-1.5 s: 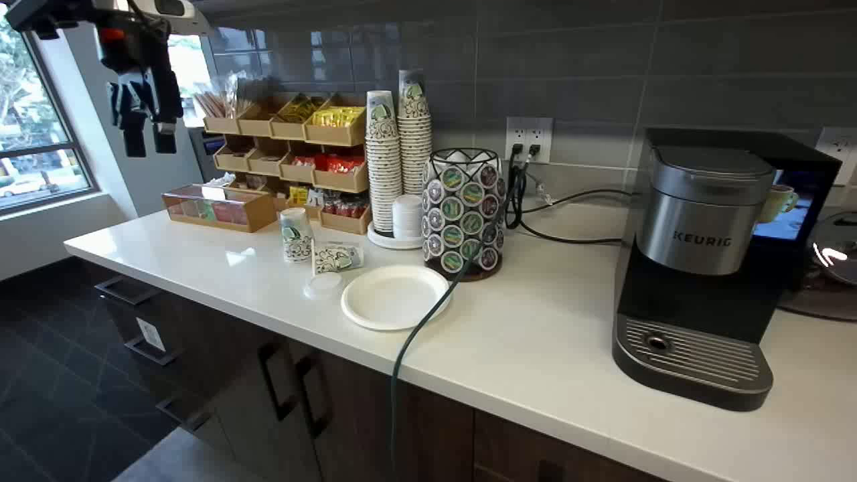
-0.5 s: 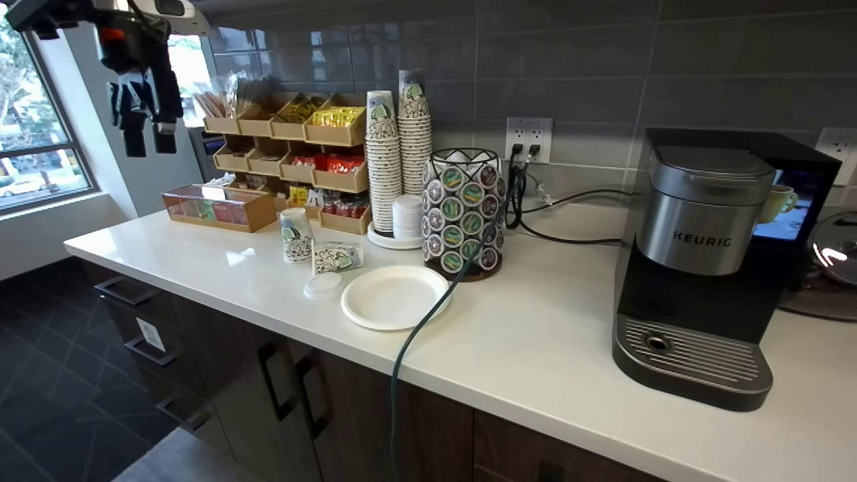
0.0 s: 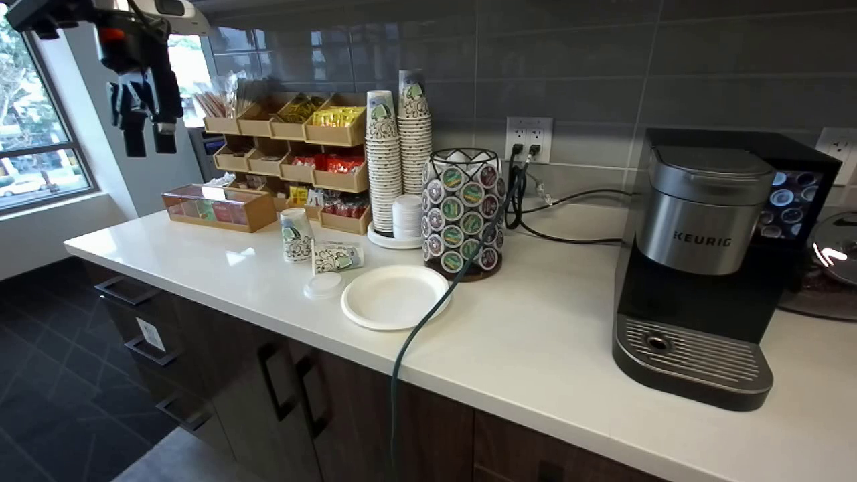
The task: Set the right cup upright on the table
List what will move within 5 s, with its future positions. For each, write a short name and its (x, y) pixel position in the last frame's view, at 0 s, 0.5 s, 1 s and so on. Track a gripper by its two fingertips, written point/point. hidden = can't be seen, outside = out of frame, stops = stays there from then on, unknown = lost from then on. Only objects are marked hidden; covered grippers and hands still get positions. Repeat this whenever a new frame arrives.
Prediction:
gripper: (168, 153)/(140, 157) (207, 150)/(178, 161) (270, 172)/(238, 188) (310, 209)/(283, 228) (315, 228)/(289, 244) (316, 229)/(290, 245) (326, 239)/(300, 253) (333, 239)/(311, 255) (335, 238)/(322, 249) (331, 241)/(323, 247) (331, 237)/(330, 238)

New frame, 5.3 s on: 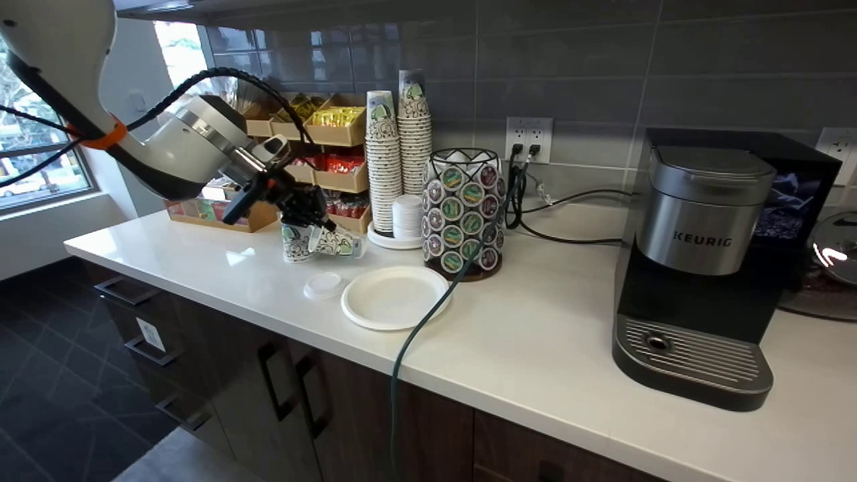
patterned paper cup: (335, 241) (321, 221) (292, 223) (262, 227) (252, 229) (244, 230) (263, 235) (298, 239) (310, 239) stops
gripper: (334, 228)/(333, 230) (323, 209)/(321, 210) (290, 214)/(288, 215) (273, 222)/(271, 222) (270, 222)/(268, 222) (254, 223)/(252, 222) (277, 234)/(275, 233) (307, 238)/(306, 237) (321, 237)/(320, 236) (324, 241)/(320, 237) (332, 233)/(319, 221)

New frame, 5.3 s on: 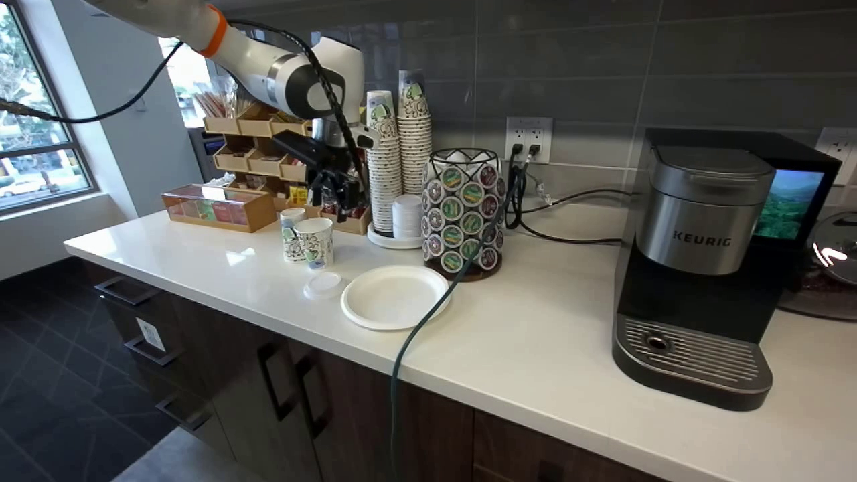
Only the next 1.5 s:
gripper: (342, 222)/(319, 208) (334, 207)/(304, 195) (290, 180)/(253, 167) (254, 167)/(214, 151)

